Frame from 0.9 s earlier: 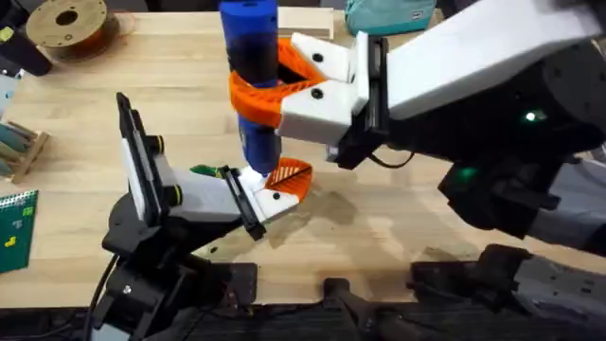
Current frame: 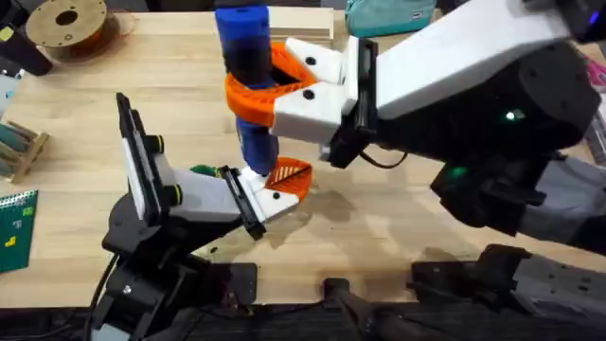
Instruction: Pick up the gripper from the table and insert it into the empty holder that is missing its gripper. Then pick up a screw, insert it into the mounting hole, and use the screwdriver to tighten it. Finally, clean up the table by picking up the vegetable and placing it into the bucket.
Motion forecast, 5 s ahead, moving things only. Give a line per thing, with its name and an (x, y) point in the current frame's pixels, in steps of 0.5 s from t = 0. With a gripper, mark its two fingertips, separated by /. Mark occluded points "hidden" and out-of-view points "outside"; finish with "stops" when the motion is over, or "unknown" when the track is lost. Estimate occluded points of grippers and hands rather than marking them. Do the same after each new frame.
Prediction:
blue electric screwdriver: (250, 87) (253, 64) (305, 58) (356, 65) (382, 74) (402, 81) (398, 82) (394, 84) stops
left gripper: (312, 170)/(311, 166) (312, 170)/(311, 166) (312, 170)/(311, 166) (312, 170)/(311, 166) (312, 170)/(311, 166) (309, 168)/(308, 163) (290, 162)/(295, 149) (271, 156)/(283, 135) (200, 185)/(235, 144) (193, 195)/(223, 151) (210, 180)/(222, 161)
right gripper: (227, 78)/(243, 56) (225, 30)/(246, 16) (280, 42)/(296, 24) (334, 76)/(345, 45) (364, 98)/(373, 52) (387, 111)/(398, 56) (382, 86)/(410, 44) (377, 61)/(423, 31) (376, 56)/(425, 28) stops

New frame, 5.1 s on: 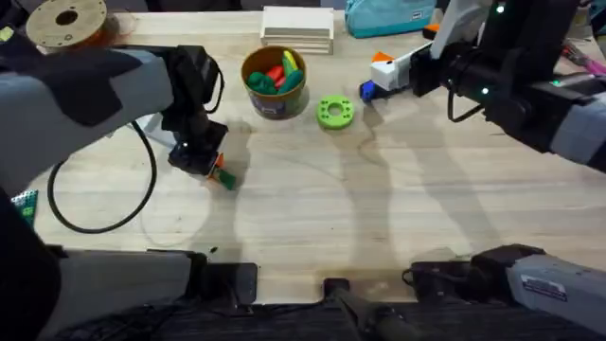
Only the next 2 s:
green toy vegetable: (216, 171) (241, 100) (258, 60) (264, 66) (270, 73)
left gripper: (214, 176)/(222, 163) (238, 99)/(246, 87) (252, 55)/(267, 42) (250, 61)/(283, 44) (248, 68)/(299, 47)
right gripper: (376, 56)/(425, 28) (376, 56)/(425, 28) (378, 57)/(427, 30) (382, 61)/(432, 33) (386, 65)/(437, 36)

